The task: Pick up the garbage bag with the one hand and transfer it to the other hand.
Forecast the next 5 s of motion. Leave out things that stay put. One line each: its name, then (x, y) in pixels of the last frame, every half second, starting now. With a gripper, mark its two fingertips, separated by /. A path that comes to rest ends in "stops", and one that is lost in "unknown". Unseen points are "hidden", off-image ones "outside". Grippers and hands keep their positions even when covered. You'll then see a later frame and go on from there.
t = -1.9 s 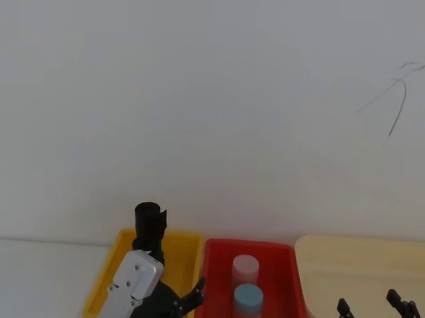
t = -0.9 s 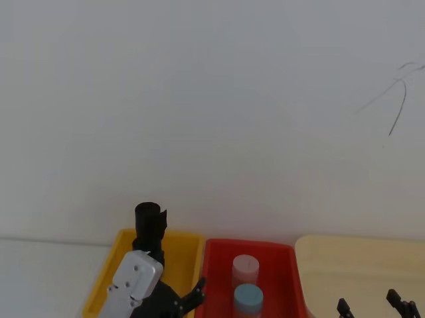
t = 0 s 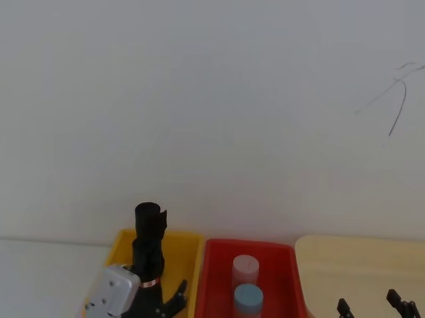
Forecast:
black garbage bag roll: (149, 281) (149, 281) (149, 281) (149, 281) (149, 281) (149, 281) (151, 280) (158, 254) (184, 220) (224, 206) (266, 214)
left gripper: (135, 260)/(185, 282) (106, 259)/(153, 280) (104, 265)/(150, 290) (111, 262)/(154, 285) (118, 256)/(157, 278) (131, 252)/(165, 266) (141, 252)/(167, 262) (151, 227)/(174, 238) (177, 196)/(200, 206) (219, 181)/(241, 193) (261, 188)/(283, 200)
right gripper: (341, 301)/(391, 292) (341, 301)/(391, 292) (341, 301)/(391, 292) (341, 301)/(391, 292) (341, 301)/(391, 292) (341, 301)/(391, 292) (341, 301)/(391, 292) (341, 301)/(391, 292) (339, 301)/(388, 291) (324, 300)/(372, 285) (302, 304)/(347, 282)

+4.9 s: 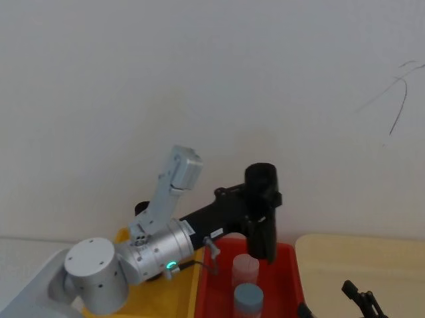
black garbage bag roll: (262, 212) (282, 222) (303, 232) (323, 242) (327, 243) (329, 243) (334, 240) (347, 234) (364, 229) (373, 275) (392, 294)
left gripper: (257, 186)/(279, 198) (278, 195)/(300, 208) (300, 203)/(322, 217) (321, 212)/(343, 227) (325, 214)/(347, 228) (328, 214)/(349, 229) (327, 211)/(348, 233) (313, 205)/(339, 232) (284, 198)/(314, 223) (242, 193)/(273, 217) (217, 192)/(248, 214)
right gripper: (301, 306)/(347, 284) (303, 297)/(348, 277) (305, 288)/(350, 270) (307, 278)/(352, 263) (305, 275)/(346, 262) (311, 273)/(341, 264) (316, 271)/(344, 263) (327, 265)/(356, 258) (345, 257)/(375, 252) (353, 256)/(393, 256) (345, 260)/(391, 258)

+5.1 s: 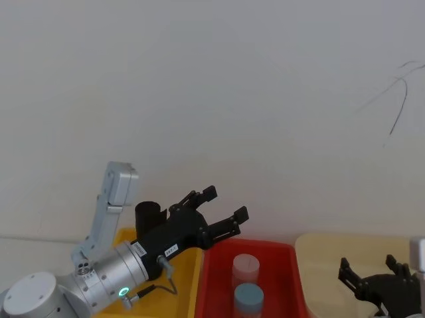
blue-lidded toothpick jar: (248, 307) (248, 307) (248, 307) (248, 307) (248, 307) (248, 307) (248, 307) (249, 307) (252, 305) (256, 303) (267, 284)
right gripper: (343, 260)/(390, 258) (315, 275)/(358, 263) (286, 290)/(326, 269) (256, 301)/(294, 277) (226, 311)/(262, 285) (228, 309)/(264, 284) (231, 307)/(265, 283) (233, 305)/(267, 283) (238, 304)/(269, 285) (243, 302)/(270, 288) (256, 283)/(281, 271)

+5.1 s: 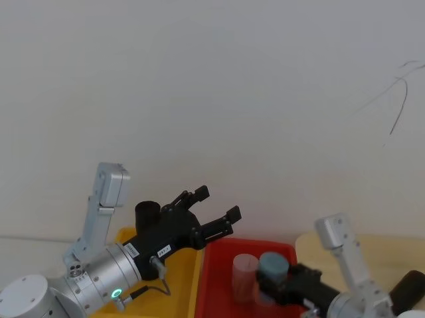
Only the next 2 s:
blue-lidded toothpick jar: (270, 278) (307, 237) (341, 233) (350, 259) (354, 277)
right gripper: (259, 276)/(285, 266) (296, 233)/(323, 225) (327, 229)/(356, 224) (336, 255)/(365, 249) (339, 264)/(376, 256)

